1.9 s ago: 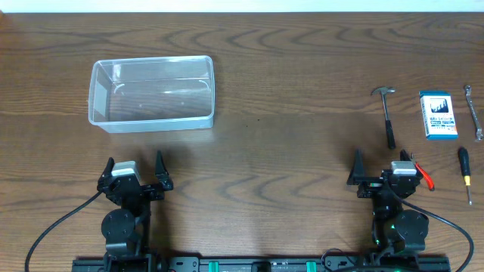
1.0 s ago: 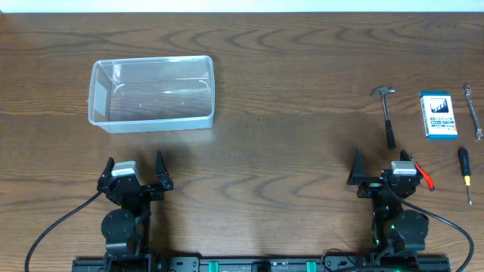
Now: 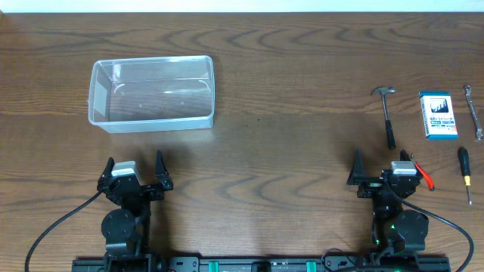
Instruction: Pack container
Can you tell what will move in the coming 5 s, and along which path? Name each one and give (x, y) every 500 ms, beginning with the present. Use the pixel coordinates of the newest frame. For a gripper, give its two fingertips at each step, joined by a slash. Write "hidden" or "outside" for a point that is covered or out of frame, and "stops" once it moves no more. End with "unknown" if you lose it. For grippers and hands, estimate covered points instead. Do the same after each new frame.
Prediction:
robot's right gripper: (358, 150)/(400, 151) (358, 150)/(400, 151) (358, 150)/(400, 151) (359, 150)/(401, 151) (355, 147)/(398, 146) (331, 160)/(371, 140) (335, 120)/(372, 104) (304, 114)/(333, 98) (246, 103)/(285, 94) (240, 89)/(280, 84) (233, 96)/(273, 90)

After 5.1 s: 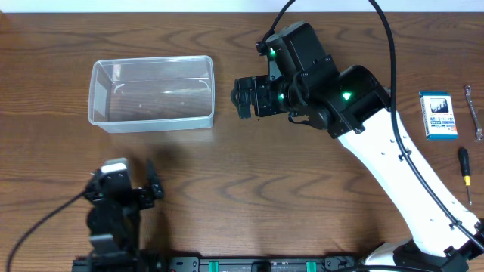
clear plastic container: (152, 94) (152, 94) (152, 94) (152, 94) (152, 94) (152, 94) (152, 94) (153, 94) (155, 93) (159, 93) (163, 93)
robot's left gripper: (105, 167)/(147, 159) (47, 114)/(97, 103) (48, 98)/(88, 83) (45, 105)/(81, 86) (60, 113)/(94, 99) (69, 118)/(101, 105) (68, 116)/(100, 103) (66, 114)/(98, 101) stops
robot's right gripper: (233, 96)/(274, 90) (229, 96)/(268, 91) (205, 107)/(242, 100) (204, 96)/(240, 92) (202, 96)/(238, 94) (203, 98)/(238, 96) (211, 106)/(245, 104) (211, 103)/(245, 101) (214, 100)/(244, 99) (222, 98)/(233, 97) (227, 96)/(227, 96)

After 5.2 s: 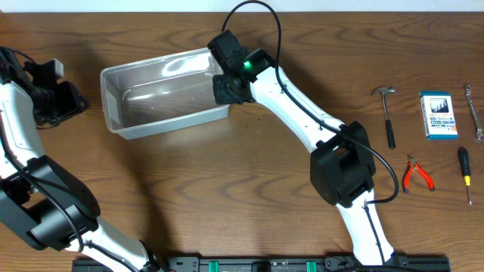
clear plastic container: (165, 93) (170, 87) (178, 76) (196, 84) (225, 94) (243, 95) (257, 95) (250, 102) (256, 107) (262, 107) (264, 108)
robot's right gripper: (227, 95)/(227, 95) (229, 93)/(229, 93) (235, 77)/(235, 77) (253, 89)/(253, 89) (280, 100)/(280, 100) (298, 98)/(298, 98) (315, 95)/(315, 95) (308, 107)/(308, 107) (323, 116)/(323, 116) (324, 117)/(324, 117) (325, 125)/(325, 125)

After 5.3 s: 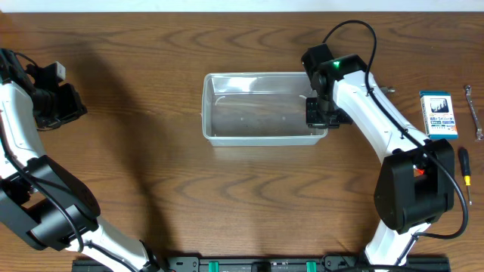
robot's left gripper: (82, 111)/(85, 110) (82, 111)/(85, 110) (82, 112)/(86, 111) (78, 114)/(91, 109) (68, 118)/(100, 105) (68, 118)/(100, 105) (68, 118)/(100, 105) (68, 118)/(100, 105) (93, 114)/(124, 106) (120, 104)/(152, 111) (125, 100)/(157, 111)
robot's right gripper: (327, 126)/(327, 126) (328, 126)/(332, 126) (318, 123)/(336, 122) (309, 106)/(328, 104) (309, 78)/(348, 74) (383, 76)/(430, 82) (409, 81)/(458, 89) (390, 84)/(434, 76) (385, 78)/(429, 71) (381, 86)/(423, 80) (379, 85)/(420, 79)

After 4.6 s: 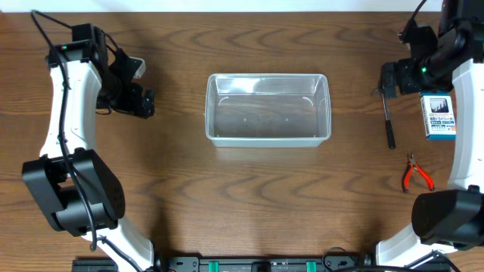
robot's left gripper: (119, 103)/(152, 112) (125, 100)/(157, 111) (108, 81)/(148, 94) (108, 87)/(150, 101) stops
robot's right gripper: (380, 88)/(421, 82) (379, 83)/(420, 77) (379, 79)/(421, 75) (380, 74)/(422, 69) (377, 75)/(418, 71) (375, 91)/(410, 85) (377, 100)/(411, 96) (373, 108)/(407, 105) (372, 106)/(406, 103) (372, 102)/(405, 100) (371, 102)/(404, 102)

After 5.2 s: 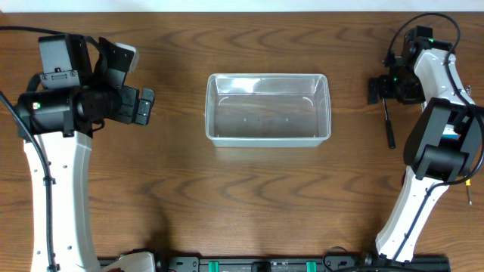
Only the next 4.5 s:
small hammer with black handle: (386, 116) (386, 116) (386, 116) (386, 116) (386, 116) (386, 116) (386, 118) (383, 93) (338, 92) (298, 96)
robot's right gripper: (370, 102)/(403, 103) (370, 102)/(403, 102) (369, 105)/(402, 105) (369, 104)/(401, 105) (378, 103)/(392, 104) (383, 102)/(388, 102) (385, 104)/(385, 104) (377, 82)/(377, 82) (324, 65)/(325, 64) (270, 88)/(270, 87)

